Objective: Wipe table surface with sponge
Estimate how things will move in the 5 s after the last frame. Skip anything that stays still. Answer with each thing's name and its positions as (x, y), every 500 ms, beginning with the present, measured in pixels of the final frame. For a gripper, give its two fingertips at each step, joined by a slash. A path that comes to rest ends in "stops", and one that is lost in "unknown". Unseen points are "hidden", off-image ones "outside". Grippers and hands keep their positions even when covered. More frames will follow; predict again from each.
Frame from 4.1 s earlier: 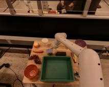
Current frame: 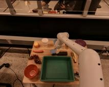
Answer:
blue sponge: (53, 52) (54, 52) (53, 52) (53, 52) (52, 51) (50, 51) (48, 52) (49, 52) (52, 52) (50, 51) (49, 52)
robot's right gripper: (55, 51)/(55, 50) (55, 51)/(55, 50) (56, 52)/(54, 49) (54, 50)/(54, 49) (53, 49)/(53, 49) (51, 49)/(51, 48) (49, 50)/(49, 50) (51, 51)/(50, 50) (53, 50)/(53, 50) (51, 49)/(51, 49) (50, 50)/(49, 49)

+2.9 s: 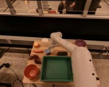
blue sponge: (48, 52) (49, 52) (52, 52) (50, 51) (49, 51) (50, 53) (51, 53) (52, 53) (50, 52) (48, 52) (50, 53)
robot's right gripper: (49, 50)/(49, 49) (50, 50)/(50, 50) (53, 50)/(53, 50) (51, 49)/(51, 49) (50, 49)/(50, 49) (50, 51)/(49, 51) (52, 52)/(52, 52) (53, 51)/(53, 51) (51, 50)/(51, 50) (49, 51)/(49, 50) (51, 52)/(51, 51)

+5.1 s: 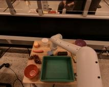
robot's right gripper: (52, 52)/(51, 51) (52, 51)/(52, 50) (52, 50)/(51, 50) (51, 51)/(51, 51) (51, 51)/(51, 51) (51, 51)/(51, 50) (52, 51)/(51, 50) (51, 51)/(51, 51) (51, 51)/(50, 51) (51, 51)/(51, 50) (51, 52)/(50, 49)

